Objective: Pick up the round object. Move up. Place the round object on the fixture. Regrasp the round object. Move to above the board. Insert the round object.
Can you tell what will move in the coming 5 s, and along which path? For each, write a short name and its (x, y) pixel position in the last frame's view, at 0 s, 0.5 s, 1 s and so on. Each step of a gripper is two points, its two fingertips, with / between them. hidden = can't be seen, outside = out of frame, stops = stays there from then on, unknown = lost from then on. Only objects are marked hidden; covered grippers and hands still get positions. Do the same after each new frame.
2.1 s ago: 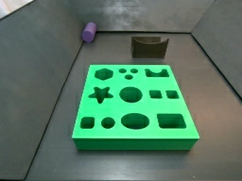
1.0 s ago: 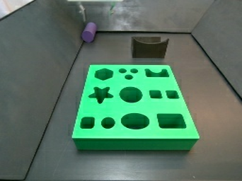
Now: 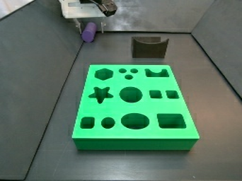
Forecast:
purple cylinder: (89, 32) (94, 32) (98, 33) (101, 33) (101, 32) (100, 29) (99, 18) (99, 10) hidden (103, 0) (114, 1)
gripper: (102, 32)/(83, 33) (105, 34)/(87, 35) (111, 38)/(94, 39) (107, 39)/(99, 39) (106, 37)/(98, 38) (106, 35)/(97, 36) (105, 24)/(96, 25) (104, 13)/(95, 13) outside (110, 1)/(100, 1) (122, 6)/(111, 6)

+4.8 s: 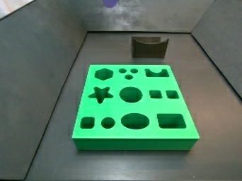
purple cylinder: (110, 0) (121, 2) (133, 1) (145, 0) (152, 4) (151, 13) (151, 27) (150, 36) stops
gripper: (118, 4)/(107, 4) (128, 7)/(117, 8) (139, 7)/(127, 7) (153, 5)/(141, 6) (161, 5)/(149, 6) (158, 18)/(147, 18) (156, 39)/(146, 38) (156, 44)/(146, 43) (163, 43)/(141, 42) (167, 25)/(143, 24) (171, 10)/(145, 8)

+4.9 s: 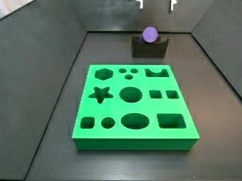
gripper: (170, 12)/(144, 11) (174, 1)/outside (173, 2)/outside (171, 1)/outside outside outside outside outside (162, 17)/(137, 15) (160, 31)/(137, 31) (159, 41)/(138, 41)

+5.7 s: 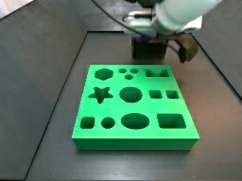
purple cylinder: (147, 35) (148, 19) (147, 5) (146, 0) hidden hidden hidden hidden hidden hidden (125, 4)
gripper: (153, 37)/(143, 37) (153, 22)/(142, 22) (153, 4)/(142, 5) outside outside outside outside outside outside outside outside

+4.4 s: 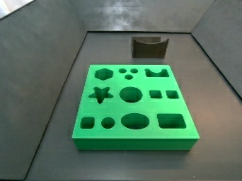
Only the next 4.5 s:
purple cylinder: hidden (125, 0) (125, 22) (130, 39) (133, 53) (131, 59) (130, 64) (131, 65) (131, 70) (132, 75)
gripper: outside outside (139, 16)/(115, 17) (142, 37)/(120, 38) (144, 52)/(123, 52) (142, 60)/(122, 60) (139, 64)/(120, 65) (141, 64)/(122, 64) (144, 66)/(126, 66) (141, 74)/(123, 74)

